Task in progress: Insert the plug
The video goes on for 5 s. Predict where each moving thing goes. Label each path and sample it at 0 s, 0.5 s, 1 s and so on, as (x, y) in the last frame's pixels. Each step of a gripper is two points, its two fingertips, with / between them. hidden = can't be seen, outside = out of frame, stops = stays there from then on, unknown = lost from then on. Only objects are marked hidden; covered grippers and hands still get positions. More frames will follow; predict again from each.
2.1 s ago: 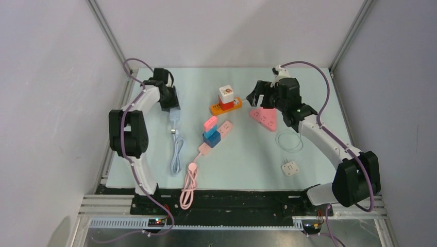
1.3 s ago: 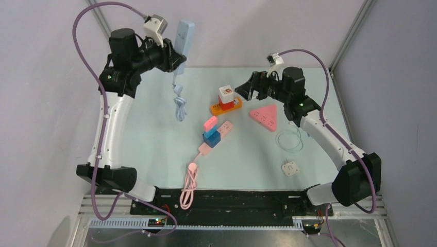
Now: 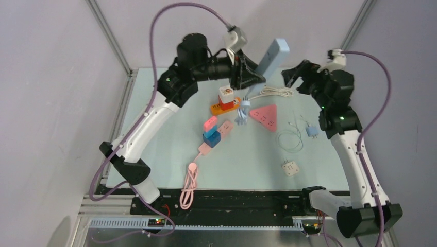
light blue power strip: (268, 67) (269, 93) (266, 97) (263, 99) (260, 98) (254, 118) (246, 137) (240, 142) (244, 137) stops
robot's left gripper: (262, 70)/(265, 78) (264, 101)/(266, 107) (262, 102)/(261, 107) (262, 107)/(260, 112) (251, 86)/(256, 100) (194, 71)/(214, 85) (189, 79)/(209, 92) (191, 78)/(210, 92) (194, 79)/(213, 93) (201, 77)/(219, 91) (208, 75)/(225, 89)
robot's right gripper: (283, 71)/(302, 76) (296, 76)/(311, 76) (274, 96)/(278, 82) (264, 98)/(264, 92) (259, 93)/(262, 90) (254, 108)/(260, 112) (245, 129)/(251, 135) (239, 138)/(245, 144) (245, 129)/(251, 135) (246, 122)/(259, 135) (267, 106)/(280, 118)

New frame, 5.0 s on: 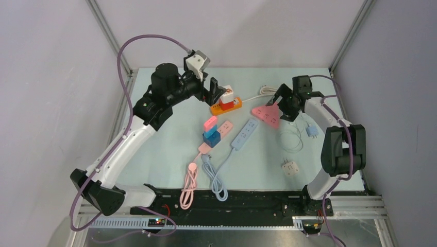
pink triangular power strip: (268, 115) (268, 115) (268, 115) (266, 115) (265, 112) (263, 104) (261, 104) (250, 116) (245, 116) (242, 105) (238, 81)
robot's left gripper: (209, 75)/(226, 89) (216, 80)/(231, 93) (217, 79)/(232, 92) (215, 76)/(230, 89) (215, 76)/(231, 89) (216, 77)/(232, 89) (233, 78)/(245, 88) (244, 99)/(248, 102) (243, 114)/(243, 115) (240, 106)/(241, 107) (234, 77)/(237, 76)
robot's right gripper: (268, 105)/(281, 117) (274, 99)/(284, 108) (271, 101)/(280, 109) (268, 106)/(274, 113) (269, 107)/(271, 110) (269, 99)/(271, 101) (267, 96)/(269, 97) (257, 105)/(257, 104) (248, 108)/(248, 108) (245, 97)/(250, 98) (242, 82)/(247, 88)

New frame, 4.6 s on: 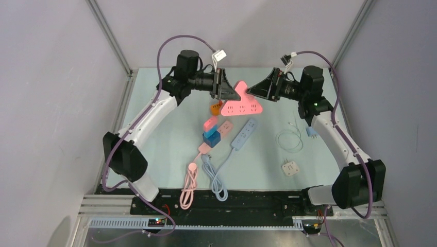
pink triangular power strip: (241, 102) (236, 73) (236, 68) (237, 69) (249, 80) (260, 110) (256, 128) (258, 129) (263, 127) (263, 126) (274, 128)
robot's left gripper: (239, 97)/(241, 98) (232, 71)/(234, 69) (231, 67)/(232, 63) (230, 69)/(232, 65) (222, 81)/(232, 78) (221, 89)/(233, 89) (229, 100)/(243, 105) (221, 105)/(235, 112) (228, 105)/(242, 112) (236, 107)/(250, 112) (242, 112)/(258, 117)
robot's right gripper: (247, 90)/(253, 93) (243, 78)/(246, 85) (238, 72)/(235, 78) (237, 72)/(236, 75) (255, 73)/(254, 77) (261, 111)/(262, 116) (257, 128)/(259, 133) (257, 129)/(258, 134) (265, 125)/(266, 130) (264, 124)/(265, 128) (274, 126)/(276, 130)

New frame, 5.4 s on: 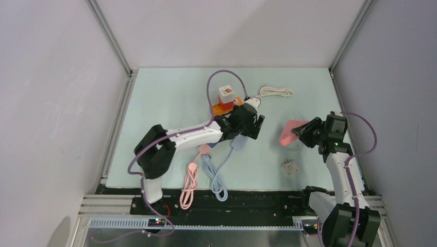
light blue power strip: (244, 134) (244, 134) (248, 131) (259, 119) (281, 98) hidden hidden hidden hidden hidden (229, 157)
pink triangular power strip: (292, 132) (296, 134) (299, 131) (303, 126) (312, 123) (315, 122) (314, 123) (313, 122) (312, 122) (312, 121) (308, 122)
robot's left gripper: (240, 123)/(257, 130) (242, 127)/(256, 134) (246, 130)/(252, 134) (260, 110)/(268, 115) (283, 89)/(287, 98) (285, 89)/(283, 100) (278, 116)/(273, 124) (259, 142)/(252, 148) (258, 156)/(249, 163) (261, 156)/(245, 169) (263, 148)/(252, 166)
robot's right gripper: (293, 130)/(296, 134) (299, 132)/(302, 137) (299, 132)/(302, 137) (305, 125)/(308, 130) (314, 123)/(317, 128) (316, 121)/(320, 127) (316, 122)/(319, 127) (315, 121)/(318, 127) (314, 121)/(317, 126) (313, 121)/(316, 126) (310, 120)/(313, 125)

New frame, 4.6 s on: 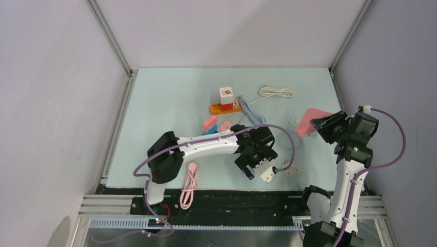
light blue power strip: hidden (229, 157) (228, 157) (228, 156) (228, 156) hidden hidden (239, 100) (241, 112) (244, 131) hidden
robot's left gripper: (263, 154)/(247, 168) (264, 135)/(260, 156) (240, 106)/(256, 124) (245, 115)/(260, 128) (231, 142)/(243, 153) (226, 148)/(236, 155) (230, 148)/(232, 150) (242, 106)/(245, 109) (249, 100)/(251, 103) (248, 125)/(249, 128) (246, 139)/(248, 143)

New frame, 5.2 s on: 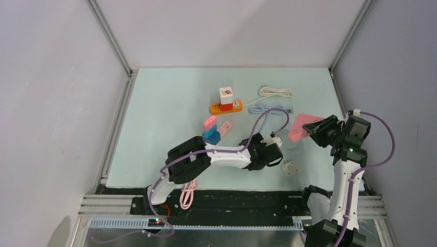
pink triangular power strip: (303, 126) (300, 128) (277, 135) (261, 153) (252, 160) (249, 161) (250, 162) (251, 163) (249, 165) (247, 165) (244, 163)
robot's left gripper: (244, 141)/(251, 149) (245, 141)/(256, 155) (233, 128)/(248, 139) (228, 130)/(244, 139) (233, 134)/(249, 142) (234, 141)/(247, 149) (231, 145)/(244, 154) (231, 151)/(242, 157) (235, 154)/(241, 158) (232, 149)/(238, 152) (231, 146)/(236, 149)
robot's right gripper: (305, 126)/(308, 131) (301, 128)/(304, 132) (277, 134)/(280, 138) (262, 153)/(263, 157) (253, 159)/(254, 163) (250, 158)/(251, 162) (250, 160)/(251, 163) (251, 162)/(253, 165) (250, 165)/(252, 169) (242, 163)/(244, 168) (239, 158)/(243, 165)

